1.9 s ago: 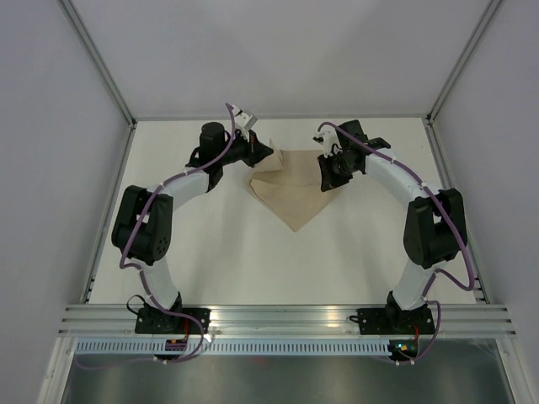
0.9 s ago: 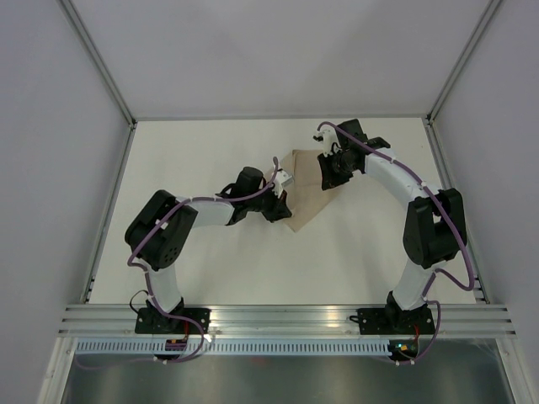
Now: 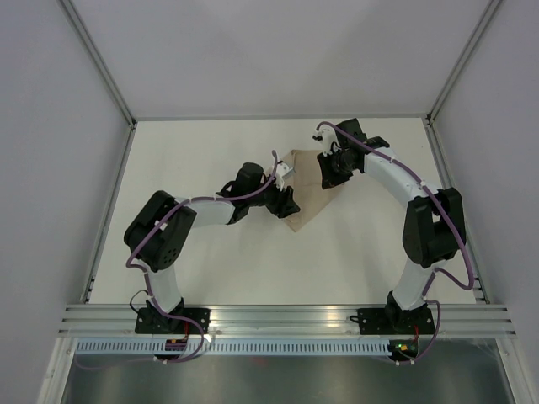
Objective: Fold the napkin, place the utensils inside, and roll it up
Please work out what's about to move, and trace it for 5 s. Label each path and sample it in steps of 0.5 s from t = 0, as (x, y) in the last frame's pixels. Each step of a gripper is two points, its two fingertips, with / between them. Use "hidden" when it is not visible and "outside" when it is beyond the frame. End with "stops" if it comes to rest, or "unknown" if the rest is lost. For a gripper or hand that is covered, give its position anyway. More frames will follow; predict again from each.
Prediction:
beige cloth napkin: (297, 187) (297, 187) (297, 187) (294, 180) (291, 176) stops
robot's left gripper: (292, 199)/(300, 209) (263, 155)/(276, 160) (253, 162)/(257, 163) (254, 175)/(255, 175) (257, 193)/(258, 193) (241, 191)/(247, 190) (229, 167)/(239, 166) (231, 168)/(241, 168) (232, 171)/(242, 171) stops
robot's right gripper: (323, 187)/(324, 186) (331, 195)/(331, 195) (339, 199)/(339, 199) (332, 181)/(332, 181) (324, 165)/(325, 165) (327, 164)/(331, 162) (316, 170)/(321, 161) (302, 214)/(304, 201) (293, 219)/(293, 206) (291, 213)/(291, 201) (288, 204)/(288, 189)

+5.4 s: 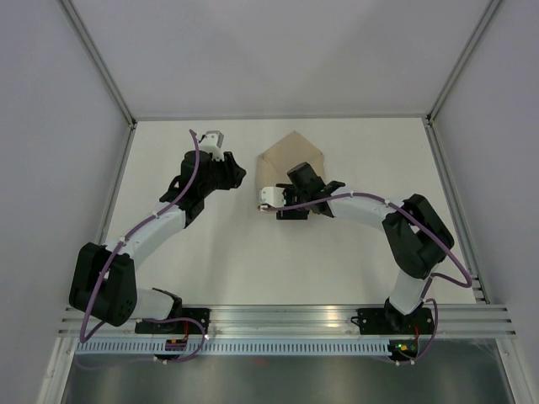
beige cloth napkin: (291, 177) (291, 177) (291, 177) (291, 175) (291, 175) (293, 178) (294, 188) (297, 199) (301, 204) (304, 207) (305, 207)
robot's left gripper: (234, 171)/(245, 171) (235, 170)/(245, 171) (235, 174)/(245, 174) (237, 175)/(247, 176) (239, 179)/(249, 181) (242, 186)/(251, 188) (260, 205)/(269, 213) (283, 221)/(292, 237) (299, 227)/(304, 245) (302, 232)/(305, 248) (304, 239)/(305, 241)
robot's right gripper: (291, 211)/(290, 195) (293, 217)/(292, 199) (293, 213)/(293, 197) (294, 208)/(294, 199) (293, 205)/(293, 202) (296, 210)/(296, 207) (298, 220)/(298, 218) (301, 233)/(301, 231) (304, 239)/(304, 238) stops

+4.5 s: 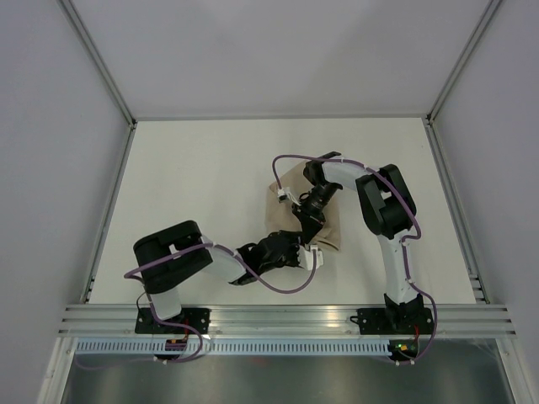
robot's left gripper: (302, 232)/(305, 248) (304, 239)/(305, 241) (306, 238)/(307, 240) (306, 238)/(307, 240) (305, 238)/(305, 240) (306, 236)/(306, 237) (305, 235)/(305, 236) (304, 236)/(305, 237) (303, 237)/(303, 237) (298, 230)/(300, 234) (271, 185)/(279, 191)
robot's right gripper: (305, 242)/(305, 240) (306, 242)/(306, 241) (310, 243)/(310, 236) (315, 227)/(319, 216) (336, 207)/(344, 195) (332, 231)/(337, 215) (313, 247)/(314, 230) (310, 242)/(311, 226) (307, 237)/(307, 231) stops

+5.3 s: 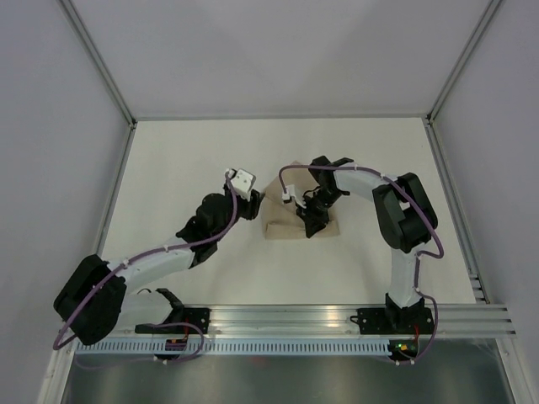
beige cloth napkin: (300, 205) (299, 207) (299, 207) (300, 208) (301, 209) (304, 211) (305, 216) (299, 221) stops
robot's left gripper: (252, 186)/(264, 193) (279, 213)/(289, 228) (300, 229)/(305, 246) (301, 228)/(304, 245) (304, 236)/(305, 239) (308, 239)/(309, 241) (307, 245)/(307, 248) (306, 250)/(306, 252) (306, 252)/(306, 254) (306, 253)/(306, 254) (295, 235)/(299, 242)
robot's right gripper: (307, 236)/(307, 234) (306, 237)/(306, 235) (305, 238)/(305, 237) (306, 239)/(306, 237) (306, 240)/(306, 239) (311, 237)/(314, 229) (336, 209)/(344, 198) (319, 250)/(321, 234) (309, 260)/(309, 245) (307, 252)/(307, 250) (305, 251)/(305, 249)

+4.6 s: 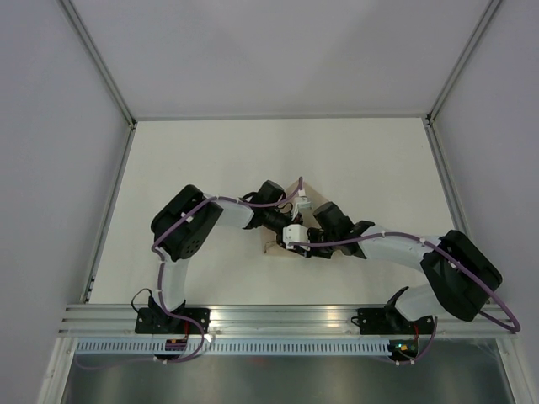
beige cloth napkin: (298, 223) (297, 222) (296, 221) (299, 220) (300, 220) (300, 221) (301, 221) (301, 220) (297, 226) (294, 231) (292, 234)
robot's left gripper: (305, 252)/(305, 254) (289, 223)/(295, 231) (249, 187)/(264, 194) (255, 207)/(270, 219) (291, 232)/(298, 250) (298, 236)/(302, 254) (304, 243)/(304, 246) (308, 243)/(309, 246) (302, 246)/(303, 249) (302, 252)/(303, 255) (302, 253)/(303, 256)
robot's right gripper: (307, 252)/(307, 250) (304, 250)/(304, 248) (304, 249)/(304, 247) (303, 248)/(303, 247) (303, 248)/(303, 248) (304, 248)/(304, 247) (306, 248)/(306, 247) (311, 237)/(313, 230) (326, 218)/(331, 207) (315, 258)/(313, 239) (307, 258)/(305, 246)

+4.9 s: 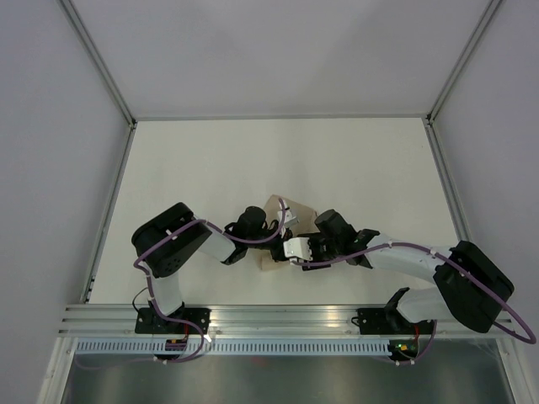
beige cloth napkin: (292, 234) (291, 233) (282, 236) (276, 237) (274, 238) (281, 241) (281, 241) (282, 241) (284, 241) (291, 239) (293, 241)
robot's left gripper: (302, 253)/(303, 256) (295, 244)/(299, 252) (259, 201)/(273, 207) (216, 193)/(233, 195) (229, 181)/(248, 191) (281, 204)/(292, 222) (284, 249)/(289, 271) (283, 250)/(289, 272) (289, 258)/(291, 263) (294, 254)/(296, 259) (297, 255)/(299, 258)
robot's right gripper: (308, 261)/(306, 245) (306, 251)/(306, 251) (303, 252)/(303, 252) (293, 252)/(293, 252) (291, 255)/(291, 255) (293, 262)/(293, 262) (293, 262)/(293, 262) (294, 262)/(294, 262) (296, 261)/(296, 261) (303, 237)/(306, 229) (318, 226)/(321, 212)

